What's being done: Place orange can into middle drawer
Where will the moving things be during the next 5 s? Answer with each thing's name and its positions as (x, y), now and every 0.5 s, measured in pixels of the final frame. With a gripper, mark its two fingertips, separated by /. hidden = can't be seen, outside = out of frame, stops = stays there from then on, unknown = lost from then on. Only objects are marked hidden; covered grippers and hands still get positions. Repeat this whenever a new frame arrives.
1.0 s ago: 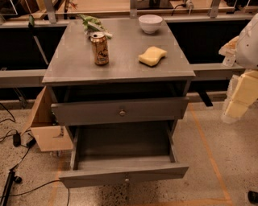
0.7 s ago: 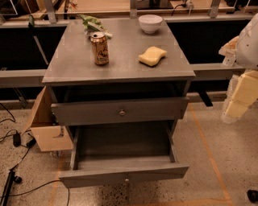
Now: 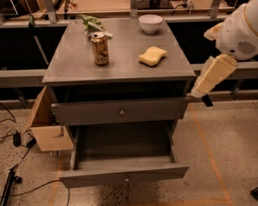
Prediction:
orange can: (100, 49) (100, 49) (100, 49) (100, 49) (100, 49) (100, 49) (100, 49) (99, 49) (97, 49) (103, 48) (123, 54)
robot gripper: (196, 95)/(206, 35) (179, 81)/(196, 27) (173, 79)/(193, 29) (147, 69)/(170, 26) (122, 58)/(147, 23) (101, 51)/(126, 23) (90, 53)/(113, 28) (87, 49)/(102, 31) (85, 47)/(95, 34) (93, 46)/(103, 31) (112, 52)/(124, 34)

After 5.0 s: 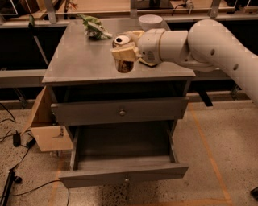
orange can: (123, 54) (130, 74) (127, 97) (125, 106) (121, 110) (126, 123) (130, 135) (134, 146) (136, 152) (135, 150) (135, 155)
robot gripper: (112, 52)/(124, 34) (118, 72)/(132, 55) (114, 95)/(129, 79) (111, 105)/(126, 89) (108, 109)/(123, 94) (114, 121)/(128, 108) (119, 133)/(133, 122) (124, 144)/(137, 134) (127, 149)/(139, 141) (125, 148)/(138, 139) (119, 154)/(139, 137)

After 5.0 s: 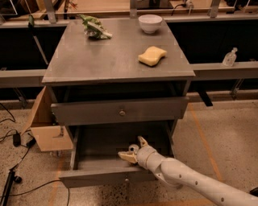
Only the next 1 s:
robot gripper: (119, 154)/(139, 137) (120, 156)/(144, 134) (129, 143)/(141, 133)

